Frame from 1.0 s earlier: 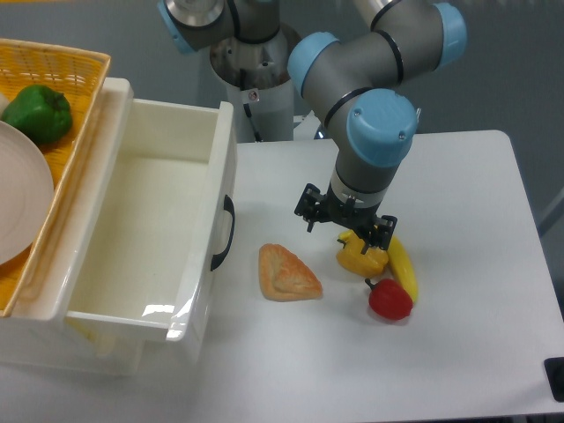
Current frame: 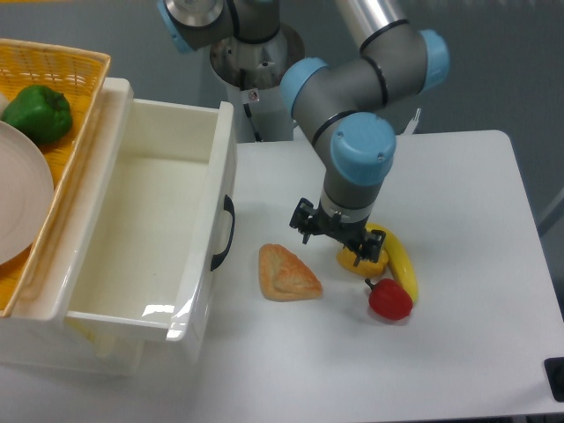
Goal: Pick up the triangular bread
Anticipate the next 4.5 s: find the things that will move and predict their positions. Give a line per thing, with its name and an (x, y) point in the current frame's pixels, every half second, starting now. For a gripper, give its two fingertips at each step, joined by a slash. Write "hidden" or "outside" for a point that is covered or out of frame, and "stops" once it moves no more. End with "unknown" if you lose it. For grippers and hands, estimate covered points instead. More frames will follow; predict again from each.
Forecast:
triangular bread: (286, 276) (286, 276) (286, 276) (286, 276) (286, 276) (286, 276) (285, 277) (292, 281) (305, 277) (326, 259)
gripper: (355, 259)/(308, 239) (338, 266)/(295, 245) (320, 271)/(279, 249) (317, 277)/(277, 255) (313, 282)/(274, 260) (308, 286)/(270, 263) (304, 287)/(277, 272) (297, 288)/(295, 286) (314, 286)/(311, 284) (333, 265)/(330, 263)

